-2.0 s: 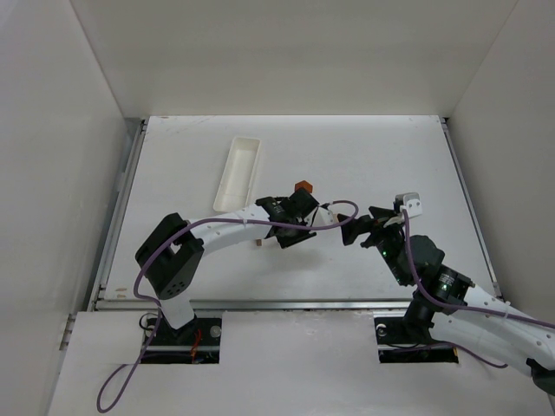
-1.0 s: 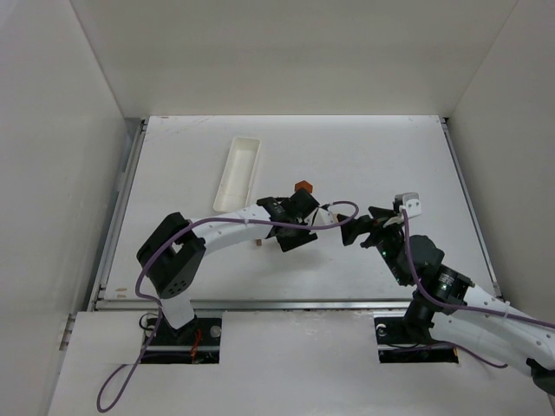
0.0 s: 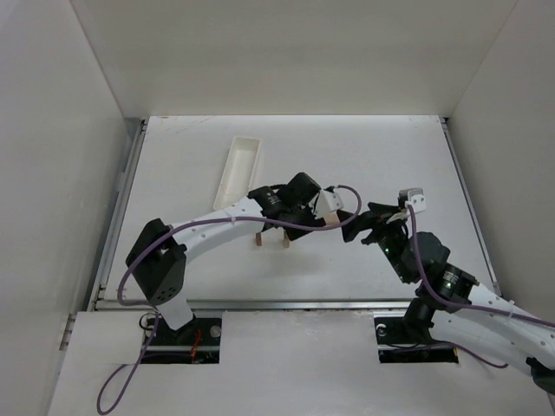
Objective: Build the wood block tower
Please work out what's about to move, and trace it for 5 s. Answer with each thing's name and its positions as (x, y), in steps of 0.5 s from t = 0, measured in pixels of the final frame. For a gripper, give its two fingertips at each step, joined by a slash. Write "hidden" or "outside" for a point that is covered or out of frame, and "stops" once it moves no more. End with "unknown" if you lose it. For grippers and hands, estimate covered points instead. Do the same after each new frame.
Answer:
robot's left gripper: (293, 212)/(300, 231) (266, 185)/(281, 201) (208, 188)/(228, 199) (191, 190)/(215, 198) (187, 203)/(211, 207) stops
robot's right gripper: (339, 208)/(367, 202) (329, 191)/(360, 188) (292, 223)/(319, 217) (276, 231)/(297, 227) (274, 233)/(298, 230) (277, 236)/(295, 234) (280, 235)/(294, 233) (280, 235)/(290, 234) (283, 235)/(288, 234) (285, 232)/(289, 231) (287, 229)/(291, 228)

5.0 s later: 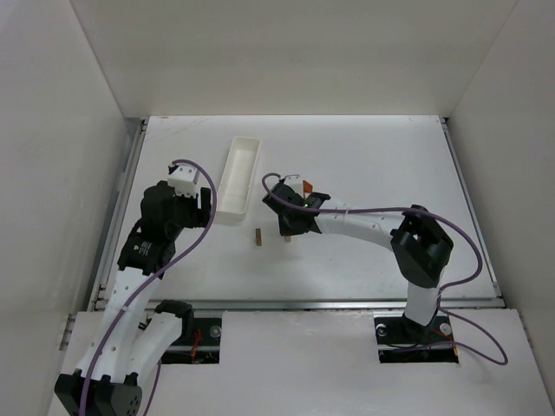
robot's left gripper: (185, 201)/(210, 205) (185, 201)/(210, 205) (185, 200)/(210, 205) (185, 200)/(210, 205) (184, 200)/(209, 204) (183, 200)/(208, 204) (183, 200)/(209, 204) (185, 200)/(210, 205) (224, 146)/(246, 170) (323, 192)/(325, 218) (334, 207)/(336, 229)
robot's right gripper: (287, 229)/(290, 228) (285, 230)/(293, 229) (282, 231)/(297, 229) (284, 207)/(310, 207) (318, 210)/(346, 211) (316, 218)/(343, 216) (315, 219)/(342, 217) (316, 216)/(343, 215) (354, 172)/(381, 183) (394, 157)/(420, 174) (396, 166)/(421, 182)

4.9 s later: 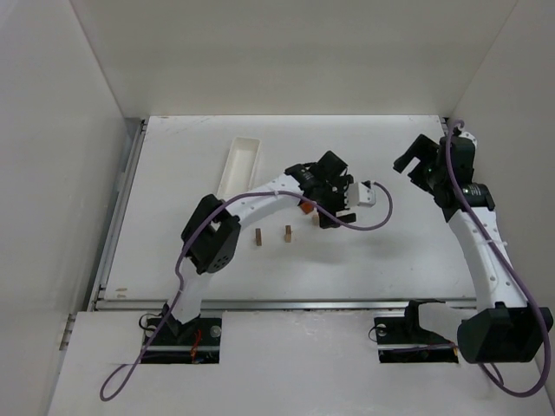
long light wood plank: (328, 218) (328, 218) (328, 219) (329, 214) (333, 201) (299, 208) (276, 222) (272, 217) (274, 225) (274, 229) (275, 230)
robot's left gripper: (337, 202)/(338, 227) (328, 207)/(332, 228) (327, 215)/(329, 228) (327, 217)/(328, 225) (333, 199)/(334, 207) (298, 205)/(299, 214) (274, 222)/(275, 231) (273, 213)/(274, 222) (274, 224)/(275, 233) (273, 227)/(274, 236) (272, 229)/(273, 238)
robot's right gripper: (398, 162)/(423, 178) (396, 168)/(422, 183) (395, 171)/(421, 185) (395, 171)/(421, 185) (394, 171)/(421, 184) (392, 171)/(418, 185) (385, 174)/(410, 187) (380, 174)/(406, 187) stops

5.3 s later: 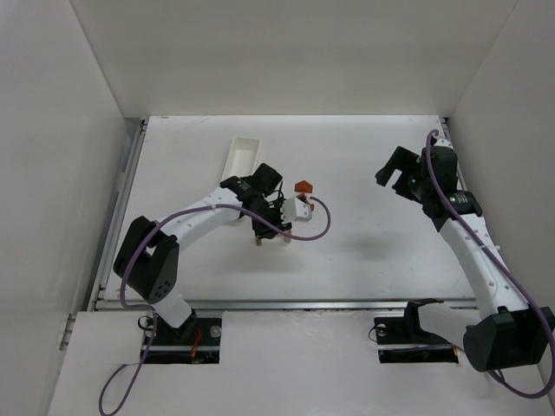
long light wood plank: (275, 230) (274, 222) (265, 206) (245, 199) (234, 204) stops
robot's left gripper: (273, 228)/(273, 237) (273, 228)/(274, 237) (264, 202)/(268, 211) (238, 202)/(246, 209) (229, 203)/(238, 209) stops
robot's right gripper: (378, 174)/(404, 186) (378, 174)/(404, 186) (353, 188)/(380, 195) (293, 221)/(317, 220) (280, 233)/(300, 230) (280, 230)/(294, 228) (285, 230)/(291, 229) (287, 230)/(290, 229) (281, 233)/(285, 232) (284, 230)/(288, 230) (282, 230)/(290, 230)

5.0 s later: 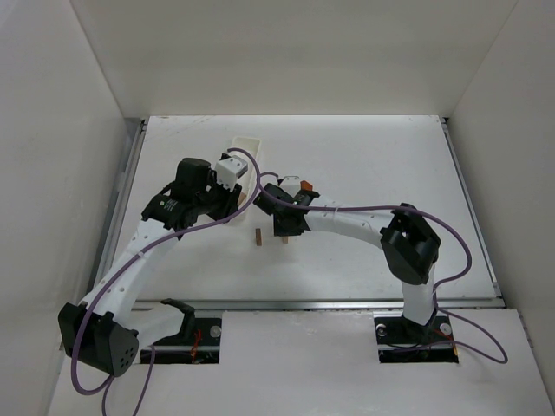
long light wood plank: (234, 204) (234, 204) (234, 204) (234, 204) (244, 208) (269, 220) (275, 228) (274, 228) stops
robot's left gripper: (229, 203)/(237, 209) (229, 203)/(237, 209) (229, 203)/(237, 209) (229, 203)/(237, 209) (237, 204)/(244, 211) (274, 222)/(274, 232) (277, 226)/(277, 235) (274, 224)/(274, 233) stops
robot's right gripper: (282, 230)/(290, 230) (281, 231)/(290, 230) (282, 231)/(287, 230) (278, 230)/(291, 230) (300, 201)/(315, 203) (352, 194)/(367, 200) (361, 194)/(376, 200) stops

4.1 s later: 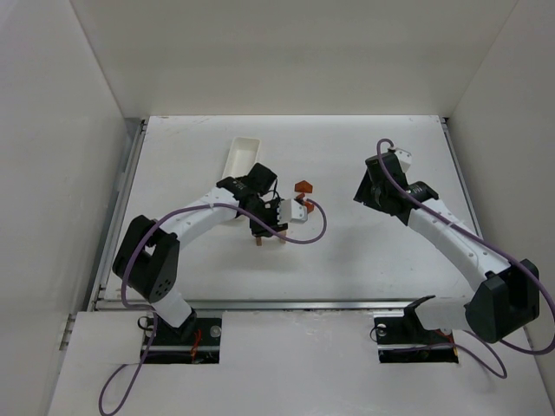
robot's left gripper: (272, 227)/(272, 236) (271, 225)/(271, 235) (270, 226)/(271, 235) (271, 226)/(271, 235) (270, 226)/(271, 235) (271, 226)/(271, 235) (271, 226)/(271, 235) (271, 226)/(271, 235) (271, 225)/(271, 236) (271, 224)/(271, 238) (272, 213)/(273, 238)
robot's right gripper: (360, 195)/(374, 201) (360, 195)/(374, 201) (360, 195)/(374, 201) (359, 195)/(374, 201) (359, 195)/(374, 201) (359, 195)/(374, 201) (359, 196)/(374, 201) (359, 196)/(374, 201) (359, 196)/(374, 201) (357, 195)/(376, 202) (339, 198)/(367, 205)

